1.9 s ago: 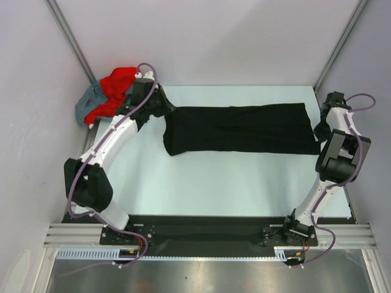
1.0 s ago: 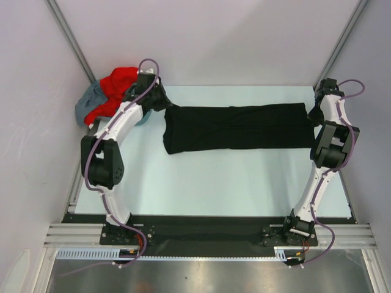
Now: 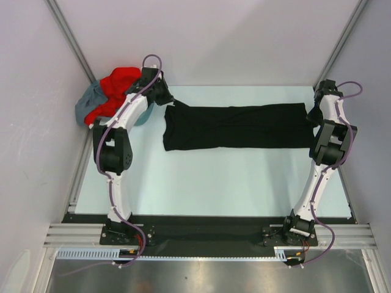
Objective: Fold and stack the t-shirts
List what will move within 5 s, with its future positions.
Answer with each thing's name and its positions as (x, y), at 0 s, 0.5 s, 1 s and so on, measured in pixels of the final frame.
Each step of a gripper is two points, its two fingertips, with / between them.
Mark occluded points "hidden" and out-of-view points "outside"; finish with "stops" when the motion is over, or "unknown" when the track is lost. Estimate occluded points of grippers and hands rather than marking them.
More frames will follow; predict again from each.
black t-shirt: (238, 127) (238, 127) (238, 127) (238, 127) (238, 127) (238, 127) (238, 127) (238, 131) (238, 140) (238, 146) (239, 147)
robot's left gripper: (173, 100)/(173, 100) (173, 100)/(173, 100) (158, 118)/(168, 115) (161, 143)/(169, 141) (164, 145)/(172, 144) (167, 146)/(172, 145) (168, 144)/(168, 144) (166, 145)/(166, 145) (163, 159)/(163, 159) (148, 168)/(157, 166) (170, 145)/(177, 141)
robot's right gripper: (313, 128)/(313, 128) (310, 124)/(315, 127) (305, 124)/(318, 133) (299, 144)/(308, 153) (303, 143)/(311, 152) (304, 144)/(312, 154) (305, 142)/(311, 150) (309, 145)/(309, 145) (316, 159)/(316, 159) (314, 161)/(324, 169) (253, 126)/(263, 134)

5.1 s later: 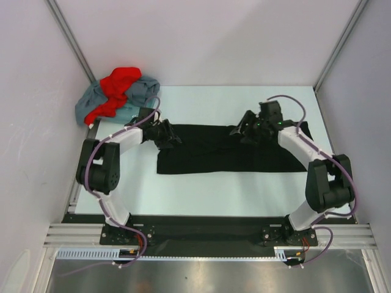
robot's left gripper: (173, 146)/(180, 141) (179, 141)/(184, 137) (182, 137)/(186, 133) (182, 138)/(186, 134) (182, 139)/(186, 135) (172, 135)/(179, 130) (172, 131)/(180, 127) (173, 126)/(180, 124) (173, 130)/(178, 130) (176, 126)/(176, 126) (170, 134)/(170, 134)
robot's right gripper: (233, 133)/(242, 140) (206, 144)/(214, 151) (198, 153)/(201, 157) (195, 153)/(197, 156) (195, 152)/(196, 154) (197, 154)/(197, 154) (199, 153)/(199, 153) (199, 151)/(199, 151) (199, 149)/(199, 149) (199, 149)/(199, 149) (203, 157)/(203, 157)

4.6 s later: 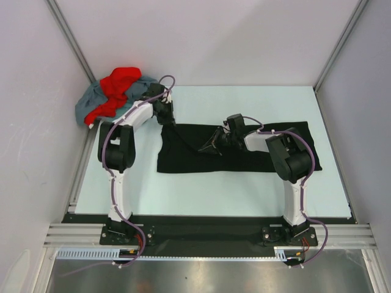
robot's left gripper: (175, 125)/(175, 125) (170, 138)/(170, 138) (170, 150)/(170, 150) (166, 150)/(170, 150) (176, 145)/(181, 143) (182, 147)/(187, 145) (165, 141)/(174, 139) (158, 181)/(166, 173) (163, 171)/(168, 162) (162, 167)/(166, 161) (163, 163)/(163, 162)
robot's right gripper: (200, 150)/(200, 150) (204, 158)/(204, 158) (207, 160)/(207, 160) (209, 163)/(210, 164) (209, 150)/(212, 152) (207, 152)/(209, 154) (230, 146)/(238, 152) (214, 124)/(225, 127) (205, 116)/(214, 116) (200, 125)/(204, 124) (200, 128)/(200, 128)

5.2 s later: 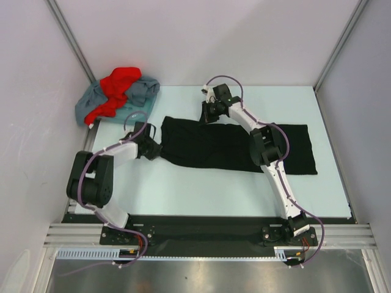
black t-shirt: (238, 146) (241, 138) (239, 137) (239, 137) (239, 137) (239, 137) (239, 137) (238, 140) (231, 150) (219, 164) (219, 164)
robot's left gripper: (161, 153)/(161, 153) (164, 120)/(164, 120) (157, 130)/(165, 125) (206, 160)/(213, 155) (259, 181)/(264, 175) (270, 182)/(274, 176) (275, 178)/(275, 178) (267, 181)/(267, 181) (234, 196)/(234, 196) (197, 209)/(201, 207) (166, 164)/(176, 158)
robot's right gripper: (201, 125)/(201, 125) (217, 109)/(217, 109) (228, 96)/(236, 100) (246, 104)/(261, 113) (260, 113)/(277, 124) (263, 117)/(280, 128) (263, 117)/(279, 128) (259, 122)/(275, 131) (249, 130)/(266, 138) (232, 136)/(248, 141) (216, 119)/(228, 120)

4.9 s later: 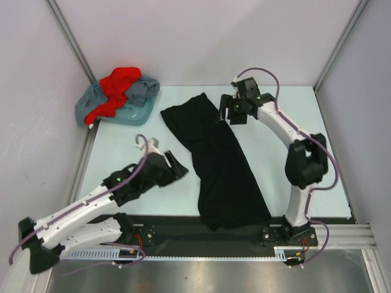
robot's left gripper: (176, 176)/(188, 171) (160, 140)/(170, 134) (165, 127)/(175, 121) (177, 114)/(178, 113) (187, 104)/(188, 103) (178, 108)/(185, 103) (188, 158)/(196, 155) (194, 213)/(204, 211) (205, 221)/(214, 219) (204, 216)/(204, 216) (187, 221)/(189, 220)
robot's right gripper: (217, 121)/(231, 123) (215, 106)/(227, 108) (211, 109)/(219, 111) (215, 109)/(216, 109) (230, 103)/(231, 103) (237, 104)/(242, 107) (244, 136)/(256, 142) (243, 175)/(257, 179) (244, 180)/(258, 183) (244, 189)/(258, 193) (246, 203)/(257, 208)

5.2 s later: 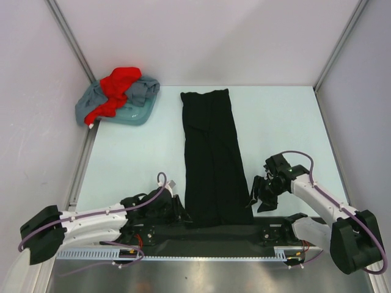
black t-shirt: (214, 162) (214, 162) (214, 162) (213, 161) (213, 151) (212, 137) (211, 132) stops
robot's left gripper: (188, 221)/(192, 220) (189, 221)/(193, 220) (190, 221)/(191, 221) (192, 219)/(192, 219) (193, 213)/(193, 213) (188, 154)/(188, 154) (187, 133)/(187, 133) (189, 131)/(189, 131) (175, 127)/(180, 124) (185, 146)/(189, 144) (183, 151)/(187, 149)
robot's right gripper: (247, 206)/(257, 211) (248, 215)/(257, 219) (248, 218)/(248, 218) (245, 211)/(245, 211) (246, 201)/(246, 201) (238, 147)/(238, 147) (233, 132)/(233, 132) (235, 127)/(235, 127) (236, 118)/(240, 122) (218, 142)/(225, 143) (210, 126)/(217, 127)

